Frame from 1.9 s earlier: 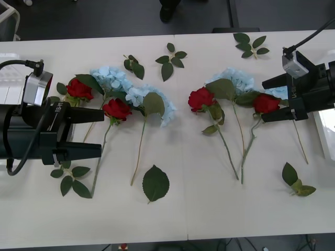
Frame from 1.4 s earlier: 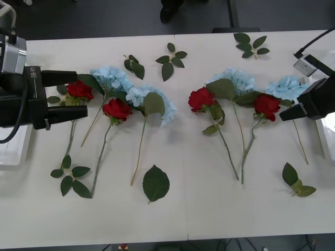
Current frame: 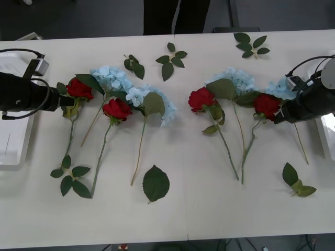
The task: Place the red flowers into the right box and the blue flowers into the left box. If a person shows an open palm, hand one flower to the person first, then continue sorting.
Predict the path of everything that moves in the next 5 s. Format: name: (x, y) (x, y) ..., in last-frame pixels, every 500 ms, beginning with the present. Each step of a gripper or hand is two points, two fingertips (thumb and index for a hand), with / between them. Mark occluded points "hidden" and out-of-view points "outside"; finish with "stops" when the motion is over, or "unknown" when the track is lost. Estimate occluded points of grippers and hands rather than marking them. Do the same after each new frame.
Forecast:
blue hydrangea: (291, 103) (290, 104) (288, 104) (285, 88) (283, 64) hidden hidden hidden hidden hidden hidden
human hand: outside outside (128, 66)/(149, 85) (123, 64)/(144, 83) (139, 49)/(157, 66) (184, 14)/(196, 25) outside outside outside outside outside
robot's left gripper: (72, 103)/(50, 100) (77, 113)/(54, 107) stops
robot's right gripper: (276, 120)/(300, 115) (271, 120)/(295, 115) (282, 119)/(287, 117) (284, 113)/(285, 113) (276, 58)/(276, 58) outside outside outside outside (178, 34)/(199, 34) (237, 85)/(264, 92)

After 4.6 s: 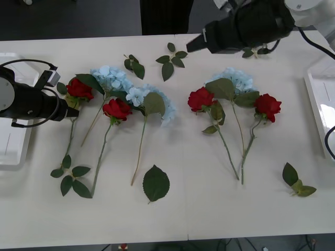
red rose: (261, 122) (261, 122) (261, 122) (261, 122) (261, 122) (261, 122) (258, 121) (271, 99) (312, 66) (333, 63) (331, 77)
red rose: (75, 105) (75, 105) (75, 105) (75, 105) (75, 105) (75, 105) (77, 107) (80, 108) (86, 81) (112, 57) (149, 46)
blue hydrangea: (105, 90) (105, 90) (105, 90) (105, 90) (105, 90) (105, 90) (107, 90) (110, 90) (113, 89) stops
robot's left gripper: (77, 113)/(54, 108) (77, 113)/(54, 108) (77, 120)/(55, 114) (82, 126)/(60, 119) (84, 130)/(63, 120) (84, 129)/(63, 120) (74, 126)/(70, 124) (73, 124)/(72, 124) (76, 109)/(76, 109) (133, 61)/(133, 61) (209, 55)/(208, 55)
robot's right gripper: (190, 49)/(212, 50) (243, 90)/(271, 100) (253, 108)/(280, 122) (247, 121)/(273, 134) (243, 120)/(268, 133) (246, 122)/(265, 131) (252, 123)/(253, 124) (258, 110)/(258, 111) (331, 66)/(332, 65) outside outside

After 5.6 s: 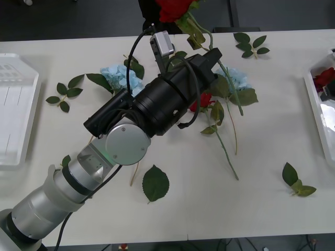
red rose: (195, 34) (195, 34) (195, 35) (195, 35) (194, 35) (193, 38) (203, 41) (243, 55) (318, 84) (332, 90) (332, 90)
robot's left gripper: (218, 50)/(218, 50) (218, 50)/(217, 50) (218, 50)/(217, 50) (218, 50)/(217, 50) (217, 50)/(217, 50) (224, 48)/(211, 53) (230, 45)/(206, 55) (202, 54)/(181, 61) (122, 70)/(103, 73) (107, 94)/(84, 91) (107, 106)/(84, 97)
robot's right gripper: (326, 98)/outside (277, 97)/(294, 89) (250, 108)/(251, 106) (228, 104)/(228, 102) (227, 105)/(227, 104) (227, 105)/(227, 105) (228, 105)/(228, 105) (288, 92)/(288, 92) outside outside outside

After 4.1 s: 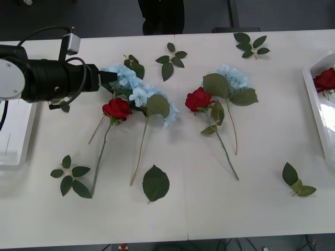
blue hydrangea: (230, 93) (230, 93) (230, 93) (230, 93) (230, 93) (230, 93) (230, 93) (231, 93) (232, 93) (240, 76) (260, 64)
red rose: (209, 117) (209, 117) (209, 117) (209, 117) (209, 117) (209, 117) (209, 117) (210, 116) (211, 116) (216, 110) (236, 105)
red rose: (111, 128) (111, 128) (111, 129) (112, 131) (114, 132) stops
human hand: outside outside outside outside outside (154, 4)/(162, 9) (136, 41)/(151, 59) (131, 46)/(145, 64) (125, 50)/(139, 68) (121, 52)/(135, 70) (119, 53)/(132, 71)
robot's left gripper: (115, 77)/(94, 79) (109, 98)/(85, 93) (106, 105)/(83, 97) (115, 104)/(92, 96) (115, 108)/(93, 100) stops
robot's right gripper: outside outside outside outside (328, 111)/outside (269, 112)/(294, 113) (232, 114)/(257, 116) (216, 114)/(240, 117) (223, 115)/(231, 117) (229, 106)/(229, 106) (259, 75)/(259, 75)

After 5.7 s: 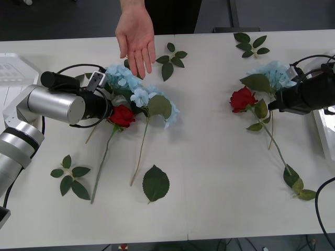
human hand: (122, 58)/(135, 75) (124, 58)/(137, 75) (124, 58)/(137, 75) (124, 57)/(137, 74) (123, 57)/(136, 73) (136, 56)/(143, 71) (158, 55)/(153, 67) (166, 43)/(149, 68) (167, 43)/(149, 68) outside outside
robot's right gripper: (270, 107)/(279, 109) (269, 103)/(288, 105) (273, 102)/(293, 103) (275, 106)/(289, 105) (273, 108)/(286, 107) (266, 98)/(290, 98) (262, 103)/(287, 102) (263, 106)/(276, 105) (267, 104)/(267, 104) (278, 49)/(279, 49) outside

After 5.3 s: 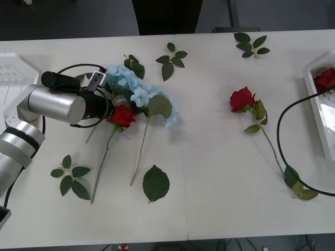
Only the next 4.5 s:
blue hydrangea: (114, 88) (114, 88) (114, 88) (114, 88) (114, 88) (114, 88) (114, 88) (113, 88) (111, 89) (107, 94)
robot's left gripper: (116, 109)/(94, 100) (116, 109)/(94, 100) (116, 109)/(94, 100) (116, 109)/(94, 100) (116, 109)/(94, 100) (116, 109)/(94, 100) (116, 109)/(94, 100) (115, 109)/(95, 102) (106, 106)/(105, 106) (97, 113)/(97, 113)
robot's right gripper: outside outside outside outside (221, 38)/(239, 40) (256, 100)/(278, 89) (267, 121)/(289, 106) (256, 129)/(278, 114) (253, 128)/(273, 115) (264, 121)/(265, 120)

